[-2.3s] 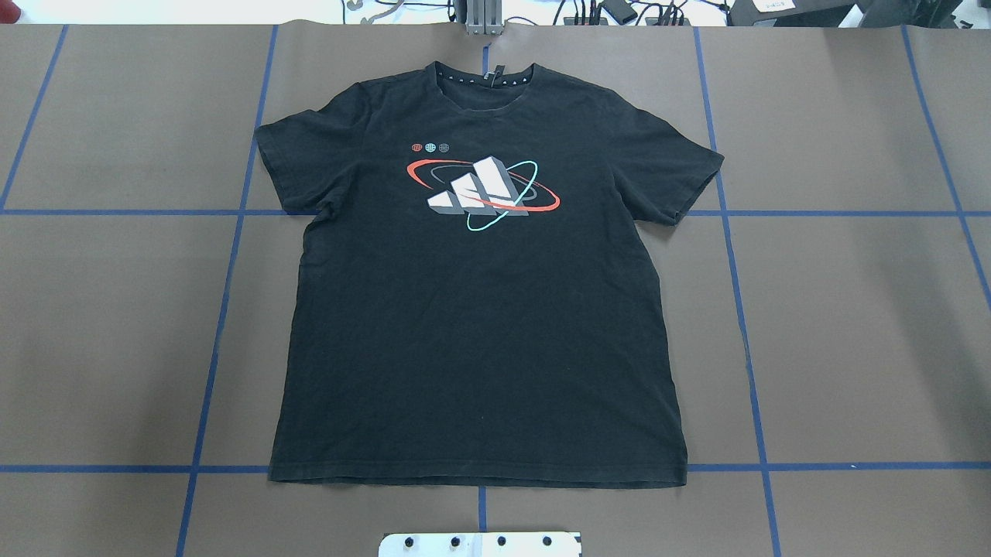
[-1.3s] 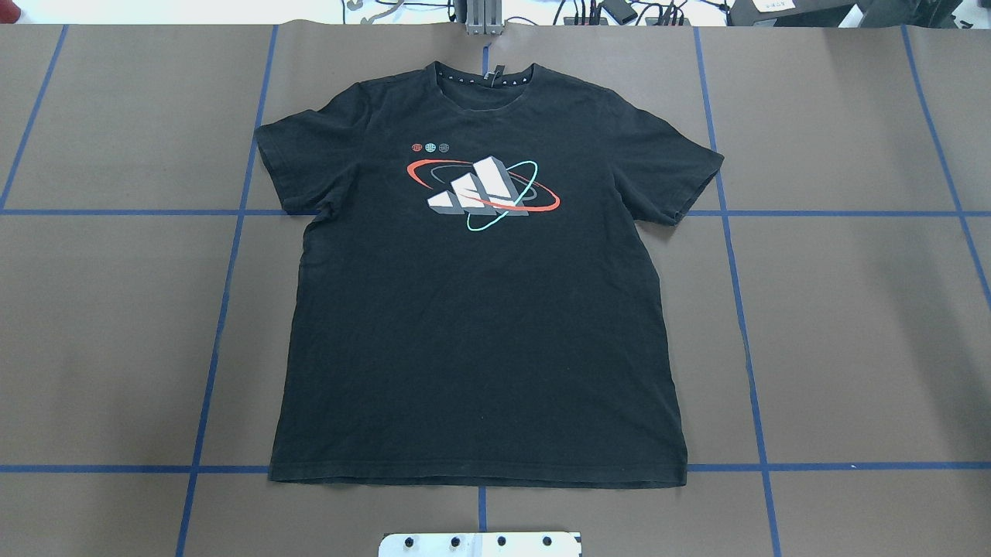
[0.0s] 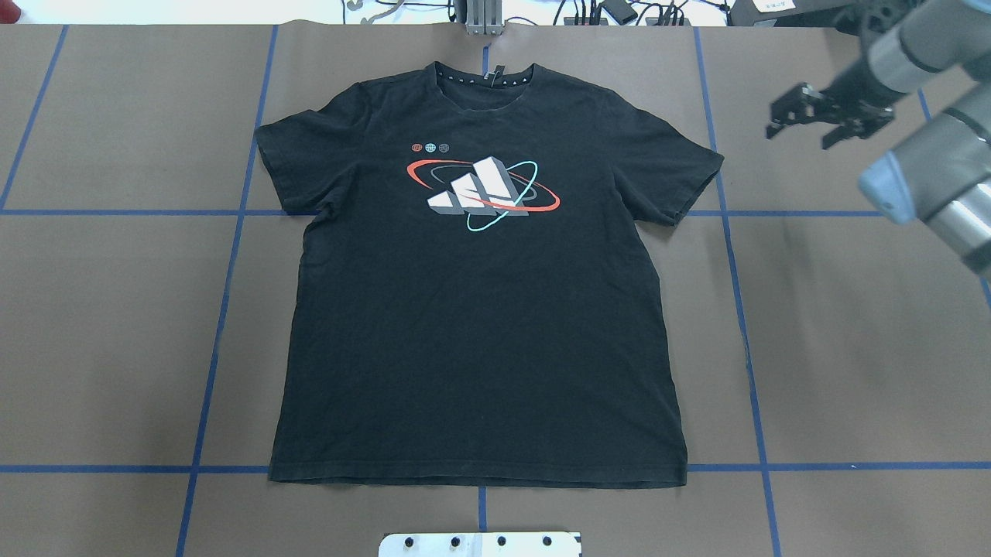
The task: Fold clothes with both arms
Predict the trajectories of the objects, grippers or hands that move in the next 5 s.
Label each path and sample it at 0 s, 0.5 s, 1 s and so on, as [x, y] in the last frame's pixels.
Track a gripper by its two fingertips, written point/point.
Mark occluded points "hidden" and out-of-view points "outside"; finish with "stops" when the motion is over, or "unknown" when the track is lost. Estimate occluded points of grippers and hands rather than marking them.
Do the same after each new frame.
robot's left gripper: outside outside outside outside outside outside outside outside outside outside outside/[34, 142]
robot's right gripper: [776, 140]/[827, 149] [697, 112]/[742, 127] [683, 129]/[726, 143] [692, 140]/[731, 153] [700, 145]/[729, 155] [718, 154]/[718, 154] [663, 143]/[664, 143] [588, 133]/[588, 133] [561, 135]/[561, 135] [545, 142]/[548, 143] [514, 141]/[557, 158]

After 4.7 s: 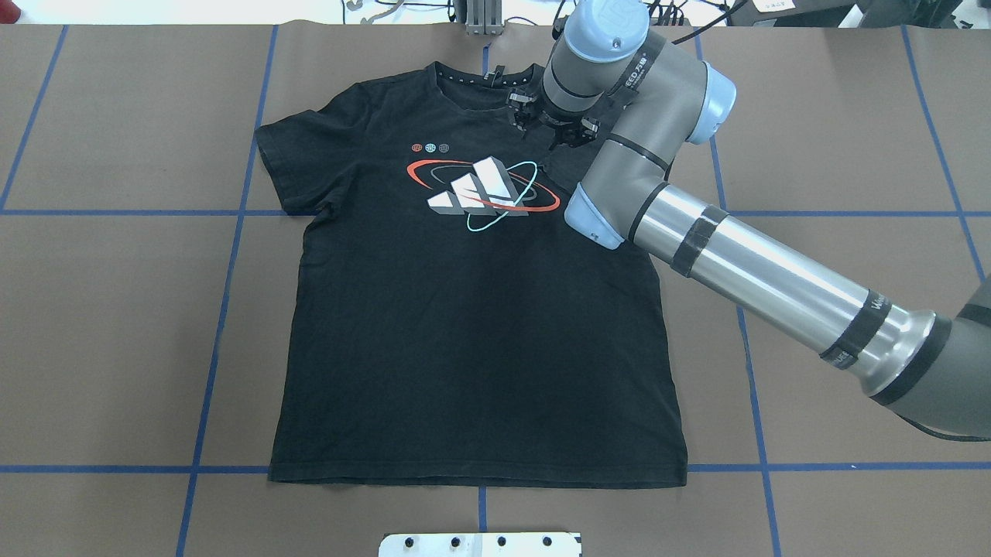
robot's left gripper: outside [50, 116]/[98, 126] [182, 98]/[224, 108] [211, 112]/[245, 122] [238, 118]/[255, 123] [243, 121]/[259, 126] [249, 125]/[264, 130] [250, 128]/[266, 132] [256, 128]/[267, 131] [264, 128]/[264, 128] [284, 111]/[284, 111]
robot's right gripper: [529, 138]/[551, 146] [516, 154]/[566, 174] [541, 181]/[593, 200] [542, 186]/[594, 205] [545, 193]/[597, 212] [548, 198]/[600, 216] [549, 201]/[601, 219] stops

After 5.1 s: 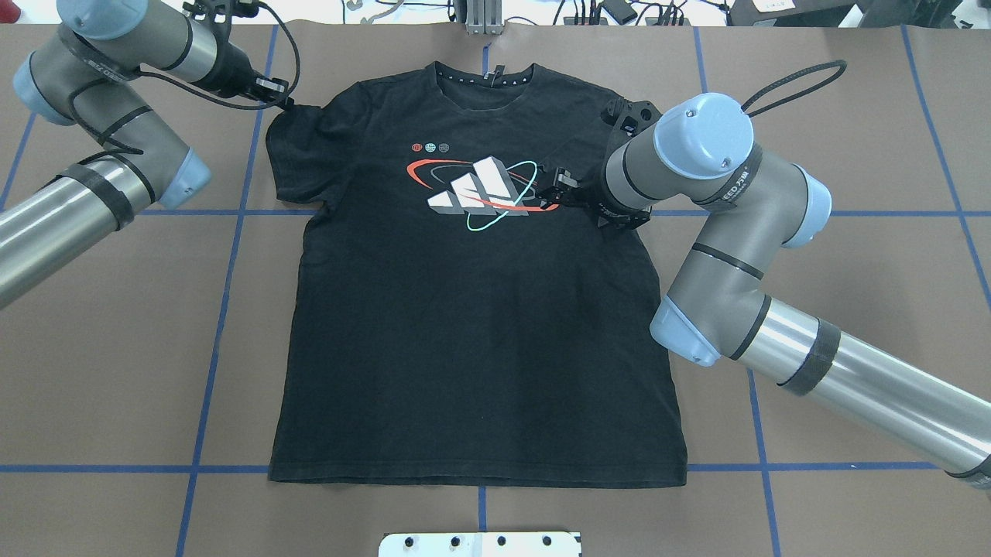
robot's left gripper: [291, 108]/[291, 108] [353, 111]/[353, 112] [383, 104]/[384, 104] [392, 99]/[393, 99] [392, 96]/[407, 95] [377, 96]/[421, 90] [356, 128]/[401, 122] [348, 164]/[392, 156] [340, 192]/[383, 184] [317, 213]/[361, 205] [288, 231]/[332, 225]
robot's right gripper: [547, 205]/[599, 223] [557, 209]/[609, 227] [559, 210]/[611, 228] [562, 212]/[614, 230] [564, 213]/[616, 230] [590, 224]/[642, 242] [602, 230]/[655, 248] [603, 230]/[655, 248] [604, 231]/[656, 249] [631, 244]/[683, 265] [673, 309]/[723, 342]

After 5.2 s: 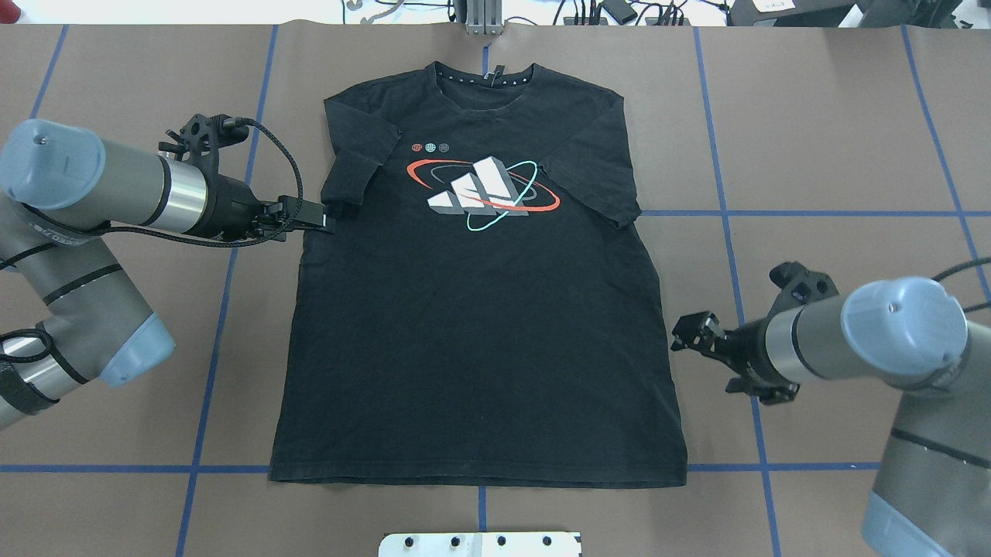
robot's left gripper: [288, 234]/[333, 228] [296, 247]/[340, 242] [296, 287]/[340, 282] [299, 308]/[344, 302] [297, 314]/[343, 308] [299, 330]/[344, 321] [275, 418]/[322, 399] [253, 460]/[296, 440] [259, 471]/[295, 455] [263, 476]/[294, 463] [272, 476]/[297, 465]
robot's right gripper: [677, 344]/[727, 381] [673, 414]/[726, 450] [663, 453]/[716, 484] [668, 469]/[705, 490] [672, 476]/[699, 491] [681, 487]/[682, 487] [686, 491]/[686, 492] stops

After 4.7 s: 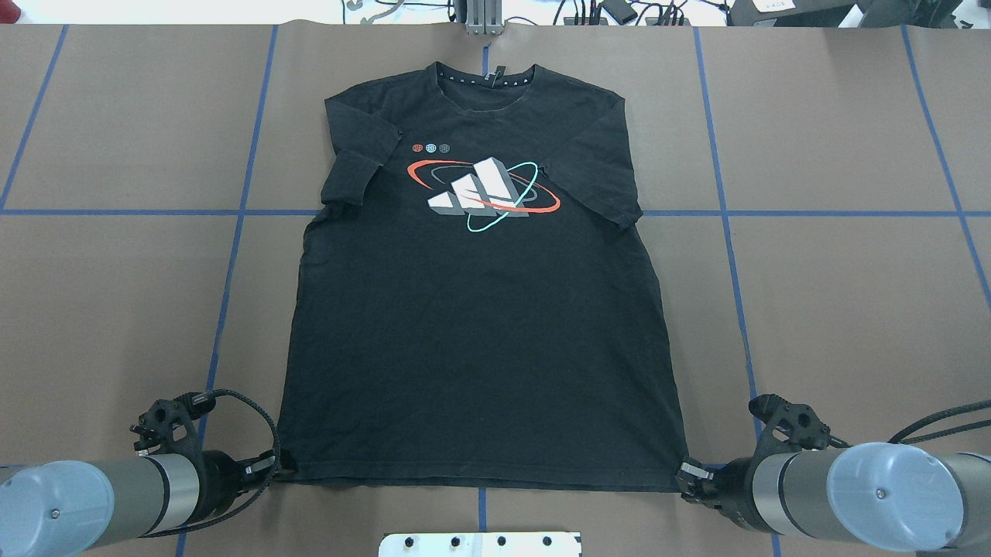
black printed t-shirt: [480, 285] [480, 285] [481, 286] [484, 287] [488, 287] [489, 273] [484, 232] [481, 204] [477, 196] [470, 187] [472, 188]
robot's left gripper: [265, 477]/[296, 464] [276, 474]/[295, 466] [283, 468]/[284, 468] [283, 487]/[284, 487] [283, 473]/[284, 472] [325, 306]/[326, 305] [293, 173]/[294, 172] [279, 136]/[280, 135] [297, 111]/[298, 110] [295, 97]/[296, 95] [281, 102]/[307, 76]
robot's right gripper: [687, 494]/[688, 494] [689, 493]/[689, 494] [689, 493]/[690, 493] [712, 505]/[712, 505] [731, 484]/[731, 485] [696, 332]/[696, 333] [690, 200]/[691, 200] [694, 138]/[694, 138] [667, 109]/[668, 109] [650, 107]/[661, 116] [615, 90]/[652, 121]

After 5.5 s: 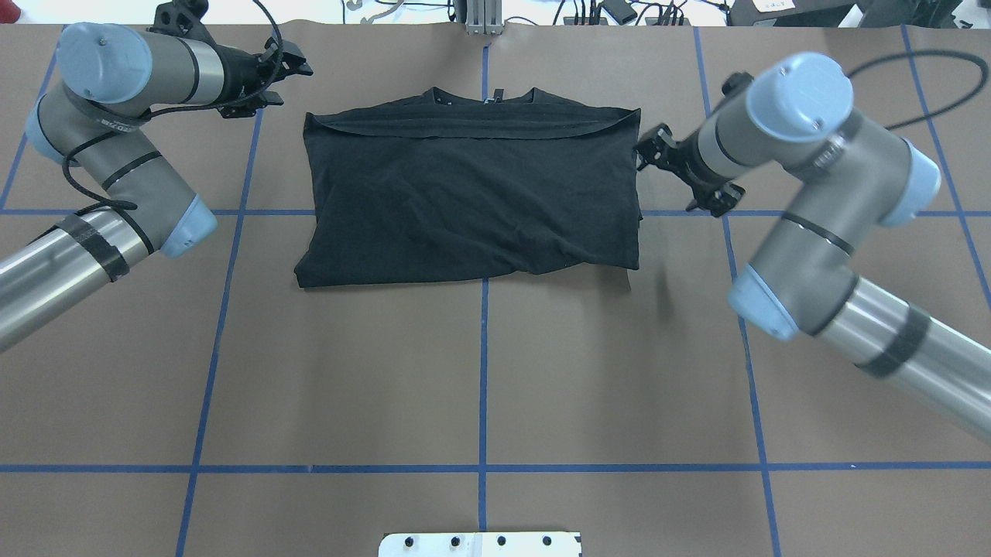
robot's right gripper: [641, 165]/[686, 201] [636, 229]/[681, 264] [620, 256]/[663, 287] [614, 260]/[648, 286] [615, 256]/[640, 276] [621, 255]/[643, 272] [631, 264]/[632, 264] [631, 264]/[631, 264] [632, 258]/[637, 262] [617, 238]/[653, 272] [605, 233]/[642, 268]

